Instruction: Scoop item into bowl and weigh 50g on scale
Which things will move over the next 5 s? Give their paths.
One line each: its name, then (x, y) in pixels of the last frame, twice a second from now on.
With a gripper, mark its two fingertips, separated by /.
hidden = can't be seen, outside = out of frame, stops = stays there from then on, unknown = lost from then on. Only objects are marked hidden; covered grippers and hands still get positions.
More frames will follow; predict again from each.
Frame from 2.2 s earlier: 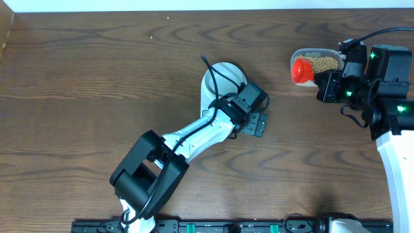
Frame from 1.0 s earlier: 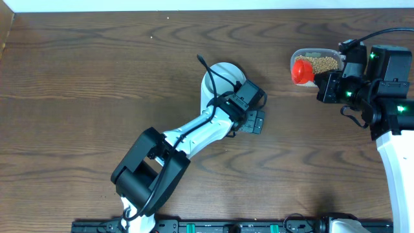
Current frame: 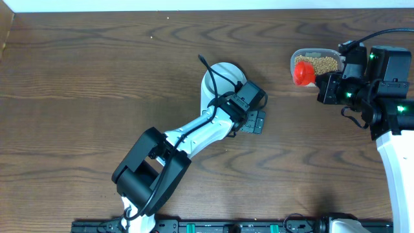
robot's left gripper: (230, 115)/(258, 122) (231, 115)/(258, 122) (235, 106)/(264, 116) (234, 108)/(262, 119) (234, 115)/(260, 127) (233, 117)/(259, 128) (232, 117)/(259, 127) (231, 116)/(258, 126) (231, 115)/(258, 125) (233, 99)/(263, 111) (232, 100)/(262, 112)

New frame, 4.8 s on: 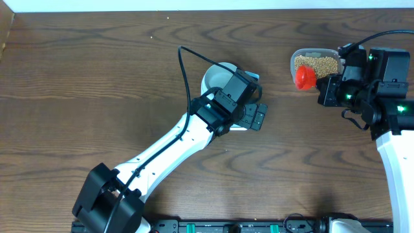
robot's left gripper: (232, 100)/(262, 112) (232, 100)/(261, 112) (197, 83)/(228, 88) (190, 81)/(220, 86) (220, 99)/(249, 111) (234, 115)/(259, 129) (233, 118)/(258, 132) (232, 117)/(257, 130) stops

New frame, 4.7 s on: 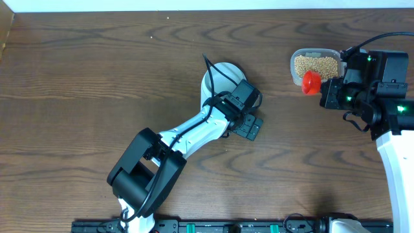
robot's left gripper: (230, 116)/(255, 129) (230, 116)/(255, 129) (231, 116)/(256, 130) (231, 116)/(256, 130) (234, 117)/(257, 131) (236, 116)/(259, 131) (226, 88)/(255, 102) (218, 88)/(246, 101) (215, 89)/(244, 101) (202, 90)/(232, 102) (201, 90)/(231, 102)

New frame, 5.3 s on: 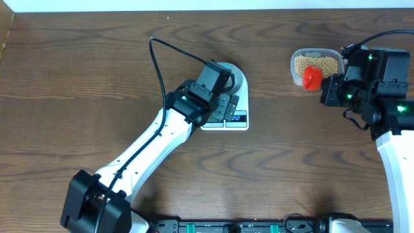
red measuring scoop: (314, 79) (314, 79) (310, 72) (324, 51) (333, 47) (333, 52) (336, 53) (335, 53) (333, 54) (335, 57) (332, 63)
robot's left gripper: (201, 90)/(231, 102) (201, 90)/(231, 102) (201, 90)/(231, 102) (201, 90)/(231, 102) (201, 90)/(231, 102) (201, 90)/(231, 102) (198, 97)/(227, 110) (196, 99)/(226, 115) (189, 102)/(218, 117) stops
robot's right gripper: (323, 83)/(323, 83) (323, 83)/(323, 83) (318, 73)/(318, 73) (335, 49)/(335, 49) (335, 54)/(335, 54) (339, 56)/(339, 56) (340, 57)/(340, 57) (339, 56)/(339, 56) (337, 57)/(337, 57) (337, 61)/(337, 61) (340, 66)/(340, 66)

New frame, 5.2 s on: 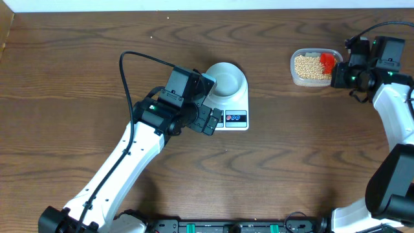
red measuring scoop: (329, 65) (323, 67) (322, 69) (329, 67) (335, 62) (332, 54) (299, 50) (263, 58) (250, 64) (237, 71) (229, 72)
robot's right gripper: (333, 72)/(333, 72) (321, 78)/(321, 78) (335, 78)/(335, 78) (340, 76)/(340, 76) (351, 75)/(351, 75) (350, 69)/(350, 69) (318, 62)/(318, 62) (282, 66)/(282, 66) (254, 74)/(254, 74) (248, 79)/(248, 79) (239, 82)/(239, 82)

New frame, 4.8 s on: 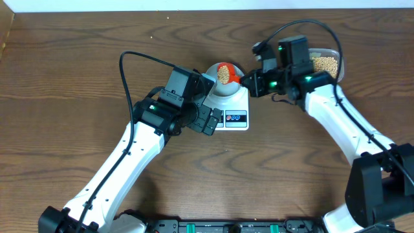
red measuring scoop: (229, 74) (229, 68) (242, 63) (274, 58) (305, 53) (323, 57) (321, 67) (320, 66) (329, 63) (336, 58) (320, 54)
robot's right gripper: (241, 81)/(241, 81) (238, 80)/(238, 80) (237, 79)/(237, 79) (243, 74)/(243, 74) (308, 59)/(308, 59) (330, 70)/(330, 70) (320, 76)/(320, 76) (324, 76)/(324, 76) (340, 74)/(340, 74) (351, 72)/(351, 72) (336, 68)/(336, 68)

